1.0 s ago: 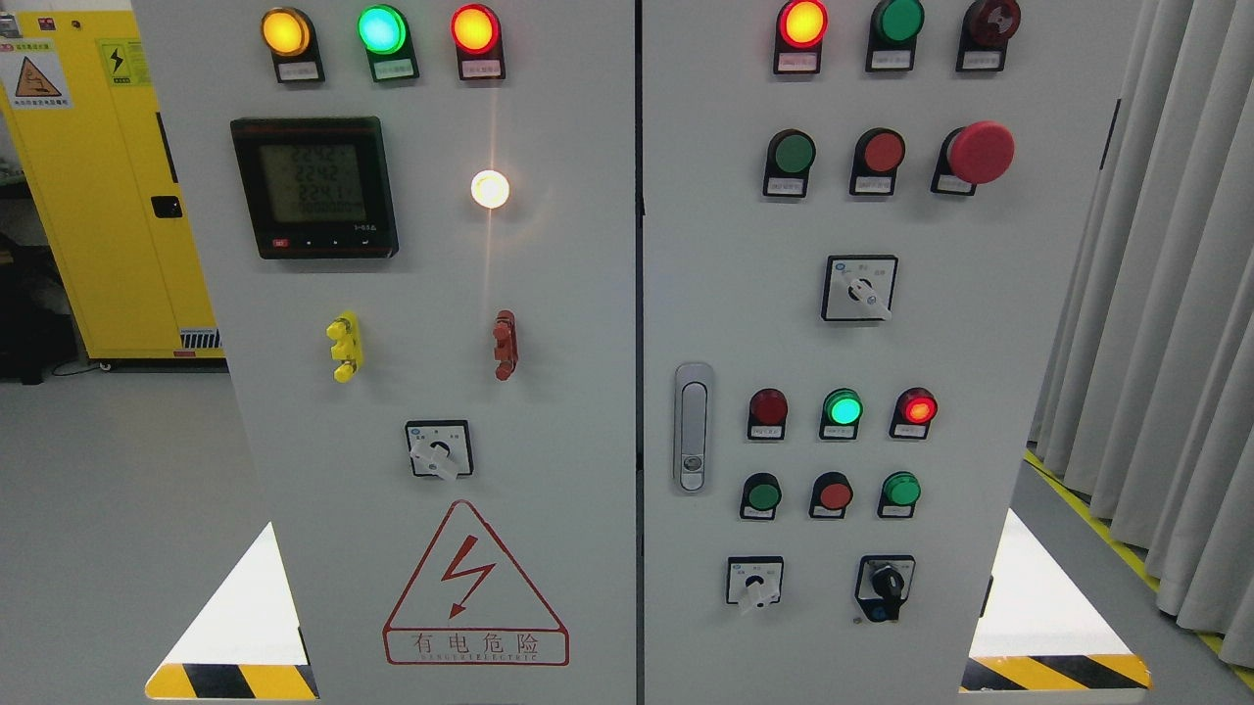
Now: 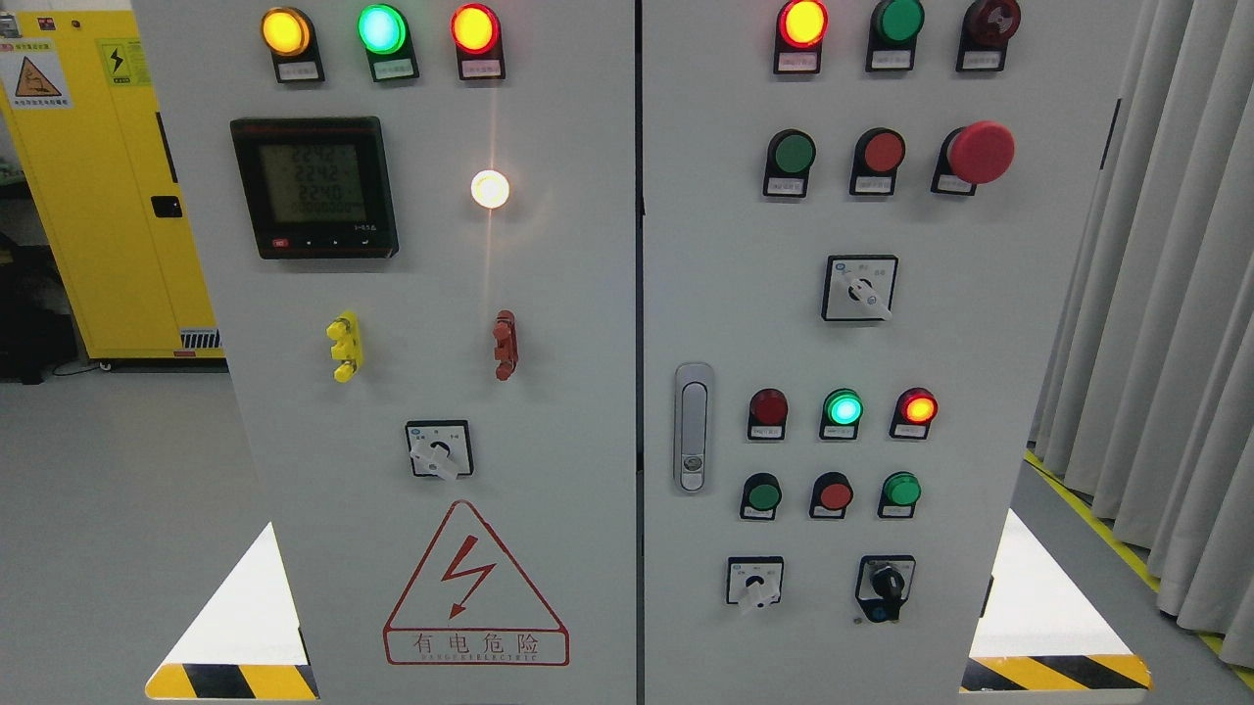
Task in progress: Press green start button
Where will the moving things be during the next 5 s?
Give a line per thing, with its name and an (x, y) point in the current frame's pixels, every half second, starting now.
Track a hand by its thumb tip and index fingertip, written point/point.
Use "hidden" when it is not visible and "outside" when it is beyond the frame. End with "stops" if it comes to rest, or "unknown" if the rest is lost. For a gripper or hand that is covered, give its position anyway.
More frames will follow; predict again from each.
grey robot hand: outside outside outside outside outside (819, 703)/(796, 678) (805, 703)/(789, 595) (787, 680)/(773, 543) (780, 656)/(767, 522) (780, 642)/(768, 513) (780, 631)/(771, 507)

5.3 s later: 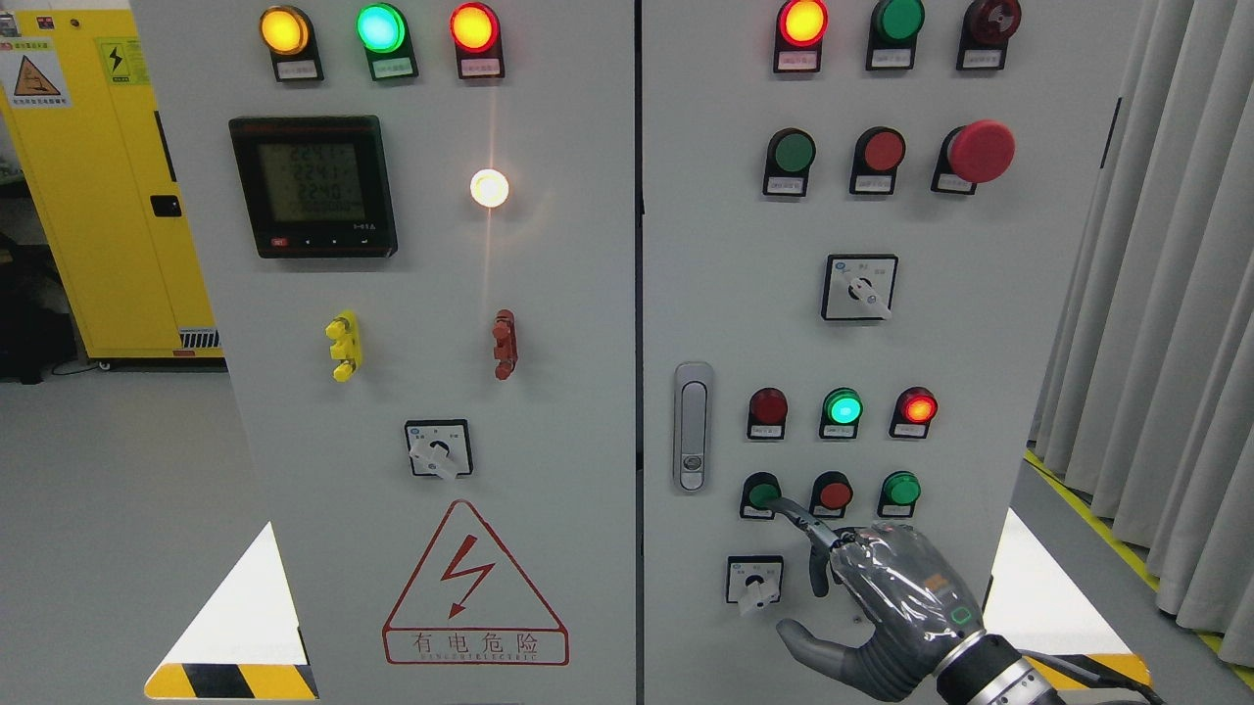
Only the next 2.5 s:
grey robot hand: (780, 625)/(772, 503) (777, 618)/(769, 499) (773, 623)/(765, 504) (765, 649)/(765, 518) (782, 684)/(791, 545) (812, 703)/(805, 559)

